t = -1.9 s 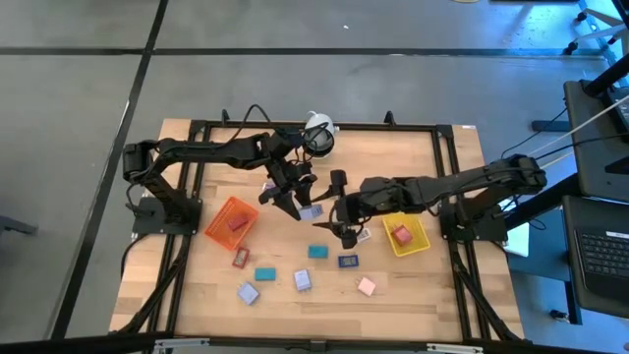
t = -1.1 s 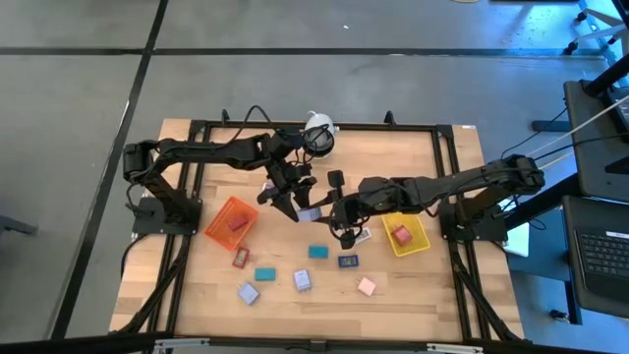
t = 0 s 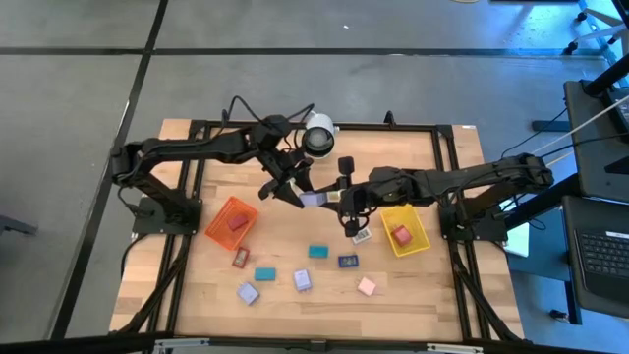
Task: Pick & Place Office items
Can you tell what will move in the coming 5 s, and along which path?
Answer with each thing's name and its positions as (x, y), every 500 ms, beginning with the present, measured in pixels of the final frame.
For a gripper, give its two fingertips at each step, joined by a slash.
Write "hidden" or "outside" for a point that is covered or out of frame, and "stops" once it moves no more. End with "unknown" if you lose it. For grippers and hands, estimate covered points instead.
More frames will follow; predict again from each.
lavender small box: (313, 199) (316, 194) (323, 188) (342, 182) (354, 182) (370, 189) (387, 200) hidden hidden hidden hidden
robot's left gripper: (314, 198)/(304, 206) (315, 190)/(306, 201) (315, 182)/(310, 196) (301, 170)/(299, 188) (285, 171)/(286, 188) (278, 176)/(279, 194) (273, 178)/(274, 195) stops
robot's right gripper: (316, 203)/(315, 194) (318, 199)/(318, 189) (326, 191)/(327, 181) (345, 182)/(346, 173) (357, 189)/(358, 180) (367, 192)/(368, 184) (389, 204)/(391, 197) (400, 217)/(402, 210) (403, 225)/(406, 218) (398, 220)/(400, 213) (397, 222)/(399, 215)

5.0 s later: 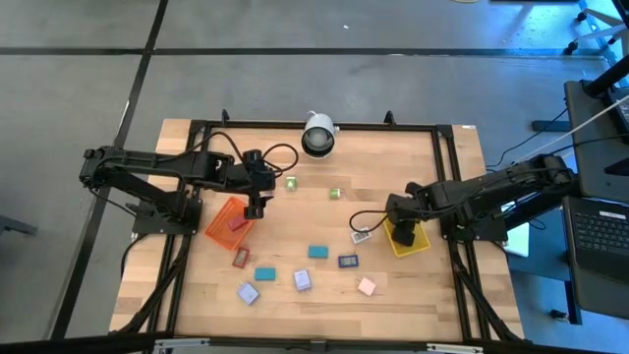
robot's left gripper: (272, 178)/(273, 196) (272, 179)/(273, 196) (271, 177)/(272, 194) (277, 166)/(280, 183) (266, 168)/(269, 186) (263, 178)/(265, 195) stops
robot's right gripper: (397, 222)/(399, 215) (398, 224)/(402, 211) (395, 213)/(400, 199) (372, 182)/(379, 168) (351, 174)/(357, 160) (353, 178)/(359, 166) (346, 184)/(351, 171) (341, 188)/(345, 176) (337, 193)/(341, 181) stops

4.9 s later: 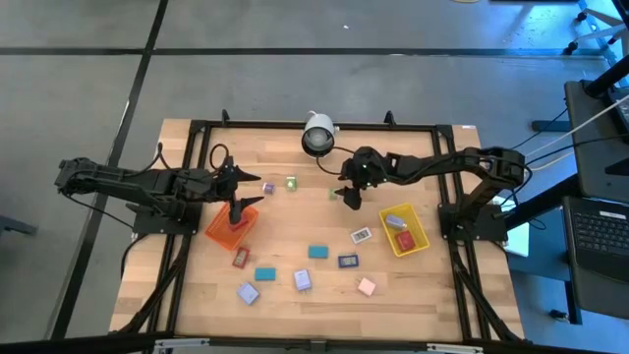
green pencil sharpener: (335, 194) (335, 194) (335, 194) (335, 194) (335, 194) (334, 195) (332, 194) (332, 179) (348, 169) (369, 181) (384, 197)
robot's right gripper: (336, 192)/(339, 180) (335, 196)/(338, 184) (334, 199)/(338, 187) (334, 198)/(337, 189) (334, 199)/(335, 193) (334, 199)/(335, 193) (331, 198)/(333, 192) (329, 182)/(330, 176) (347, 171)/(349, 163) (371, 187)/(372, 180) (387, 205)/(389, 198)

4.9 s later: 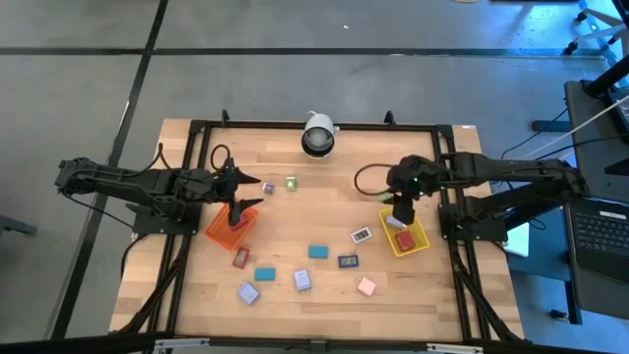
green pencil sharpener: (384, 197) hidden hidden hidden hidden hidden hidden hidden hidden (404, 220) (404, 220)
robot's right gripper: (385, 202)/(387, 194) (396, 221)/(398, 214) (402, 224)/(405, 217) (404, 215)/(407, 208) (406, 221)/(410, 214) (405, 221)/(409, 215) (403, 222)/(408, 214) (403, 222)/(408, 214) (399, 211)/(406, 200) (372, 199)/(377, 184) (370, 229)/(371, 215)

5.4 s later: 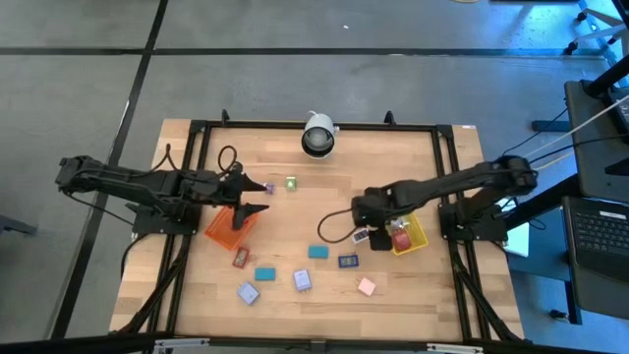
white box with dark label: (361, 235) (361, 235) (361, 235) (361, 235) (361, 235) (361, 235) hidden hidden hidden (324, 168) (317, 168)
robot's left gripper: (268, 190)/(269, 206) (269, 189)/(271, 205) (270, 189)/(272, 204) (270, 190)/(272, 206) (270, 190)/(272, 205) (271, 190)/(272, 205) (271, 187)/(274, 200) (272, 180)/(277, 192) (287, 173)/(291, 183) (292, 169)/(294, 177) (302, 166)/(305, 174)
robot's right gripper: (370, 235)/(368, 219) (367, 237)/(364, 222) (364, 241)/(361, 225) (365, 244)/(362, 229) (364, 241)/(362, 232) (364, 241)/(362, 233) (362, 230)/(361, 222) (344, 200)/(345, 191) (329, 178)/(331, 169) (330, 171)/(331, 162) (316, 171)/(318, 162)

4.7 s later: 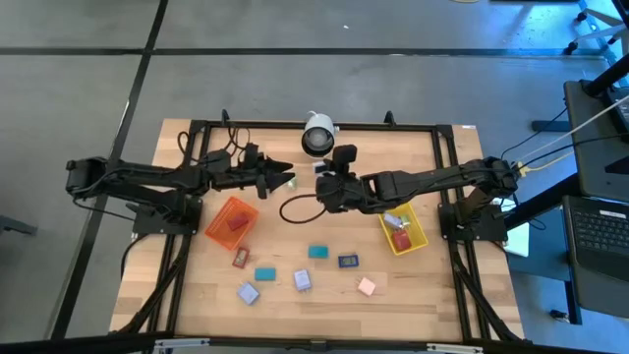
white box with dark label: (322, 168) (313, 168) (311, 169) (311, 169) (311, 169) (306, 167) (298, 163) (261, 165) (239, 184) (233, 201) hidden
robot's left gripper: (293, 167)/(295, 175) (307, 166)/(311, 174) (310, 163)/(314, 172) (312, 170)/(314, 174) (312, 172)/(313, 174) (314, 174)/(314, 176) (303, 166)/(304, 168) (257, 162)/(257, 164) (238, 186)/(239, 188) (230, 201)/(232, 203) (229, 204)/(231, 207)
robot's right gripper: (324, 170)/(325, 161) (316, 171)/(317, 162) (314, 174)/(316, 165) (315, 174)/(316, 165) (315, 174)/(316, 165) (312, 179)/(314, 161) (323, 163)/(326, 146) (329, 158)/(338, 139) (357, 134)/(373, 118) (360, 135)/(374, 120) (367, 132)/(381, 118)

